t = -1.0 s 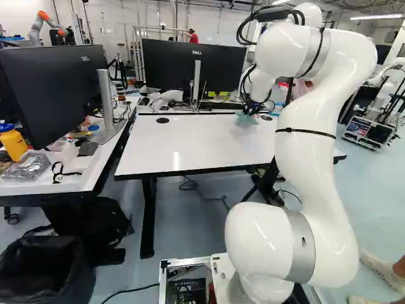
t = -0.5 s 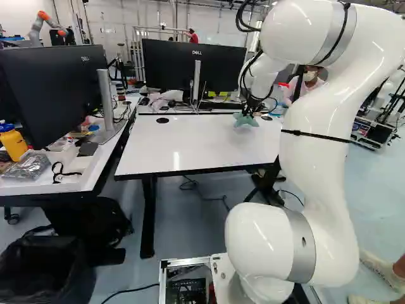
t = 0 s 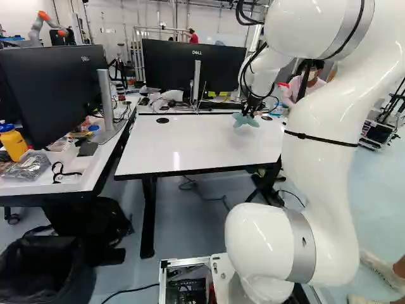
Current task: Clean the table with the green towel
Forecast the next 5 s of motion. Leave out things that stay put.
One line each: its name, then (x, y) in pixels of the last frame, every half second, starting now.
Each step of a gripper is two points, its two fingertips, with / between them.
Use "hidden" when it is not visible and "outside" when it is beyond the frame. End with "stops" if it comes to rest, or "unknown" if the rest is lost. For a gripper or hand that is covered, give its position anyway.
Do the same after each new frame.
green towel: (246, 120) (243, 120) (237, 118) (230, 115) (222, 112) (218, 113) (218, 121) stops
robot's right gripper: (244, 119)/(248, 120) (241, 119)/(245, 120) (236, 116)/(239, 117) (229, 113)/(233, 114) (221, 111)/(225, 112) (217, 110)/(221, 111) (212, 109)/(227, 110) (210, 108)/(230, 109) stops

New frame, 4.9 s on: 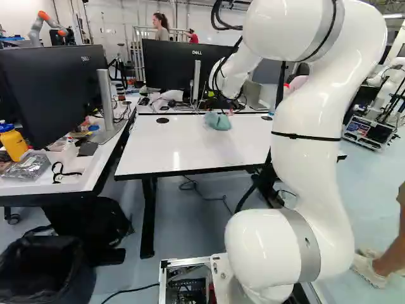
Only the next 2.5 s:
robot's right gripper: (208, 110)/(229, 111) (208, 113)/(229, 114) (207, 119)/(230, 119) (207, 126)/(232, 126) (207, 132)/(233, 132) (208, 137)/(235, 137)

